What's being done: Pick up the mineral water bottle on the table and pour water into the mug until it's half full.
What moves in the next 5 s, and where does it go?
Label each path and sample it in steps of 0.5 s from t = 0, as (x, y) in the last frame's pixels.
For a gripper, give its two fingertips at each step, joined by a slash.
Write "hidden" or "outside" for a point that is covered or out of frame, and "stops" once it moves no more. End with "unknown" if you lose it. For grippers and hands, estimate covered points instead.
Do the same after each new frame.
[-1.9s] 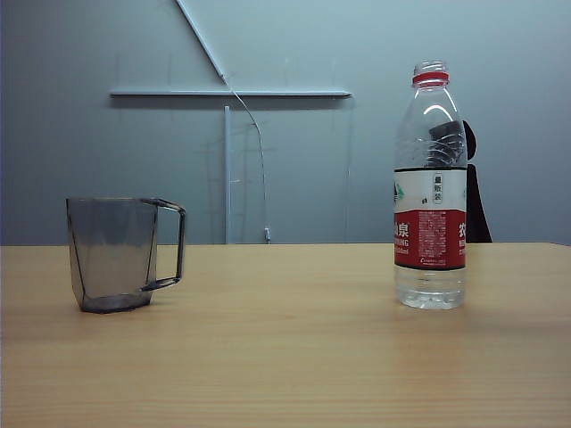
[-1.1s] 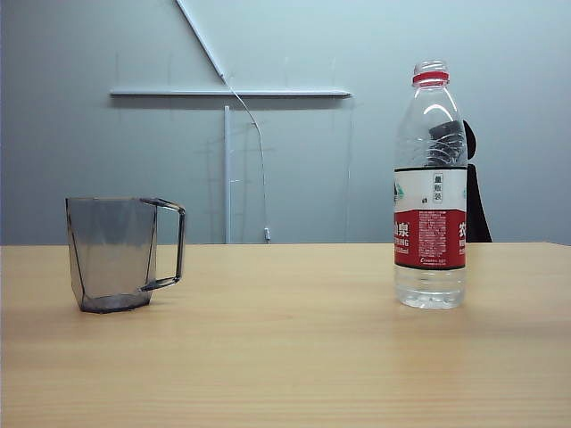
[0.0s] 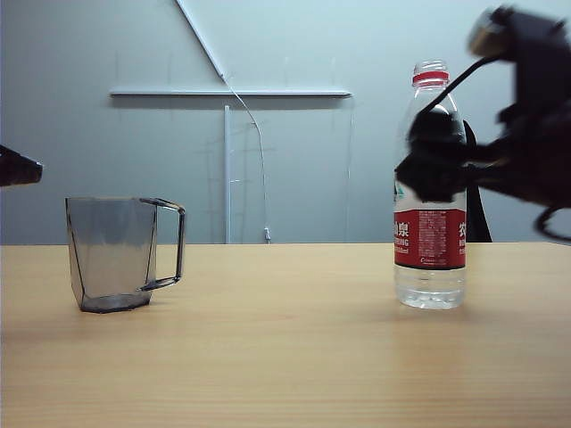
clear water bottle with red label: (430, 189) (430, 189) (429, 189) (405, 185) (291, 164) (251, 165) (232, 168) (227, 166) (234, 165) (237, 161) (238, 161)
robot's left gripper: (14, 173)/(14, 173) (14, 173)/(14, 173) (14, 173)/(14, 173) (14, 173)/(14, 173) (9, 174)/(9, 174) outside outside stops
robot's right gripper: (403, 173)/(478, 177) (380, 202)/(452, 204) (385, 198)/(444, 200) (388, 198)/(436, 199) (261, 177)/(302, 173) (218, 187)/(251, 166) (214, 195)/(235, 162) (227, 200)/(239, 161) (243, 198)/(247, 157) (244, 194)/(244, 152) (245, 194)/(243, 151)

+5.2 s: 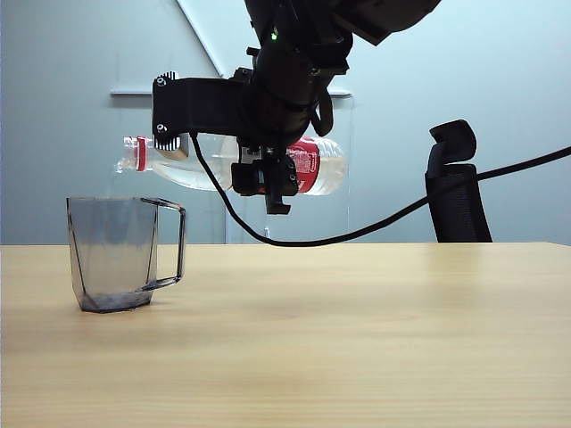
clear water bottle with red label: (238, 161) (240, 162) (243, 162) (248, 161) (247, 158) (249, 158) stops
robot's right gripper: (245, 194)/(242, 151) (249, 194)/(246, 152) (251, 194)/(248, 152) (256, 193)/(253, 151) (258, 189)/(253, 147) (258, 187)/(252, 146) (260, 186)/(254, 144) stops

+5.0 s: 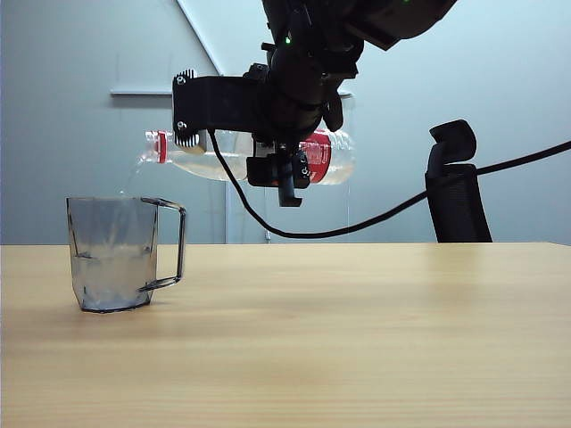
clear water bottle with red label: (252, 154) (255, 161) (256, 161) (266, 167) (292, 187) (307, 189) stops
robot's right gripper: (260, 185)/(257, 143) (253, 196)/(262, 157) (240, 186)/(275, 165) (241, 182)/(277, 180) (267, 198)/(305, 202) (265, 196)/(333, 203) (261, 193)/(336, 201) (279, 149)/(364, 164) outside outside outside

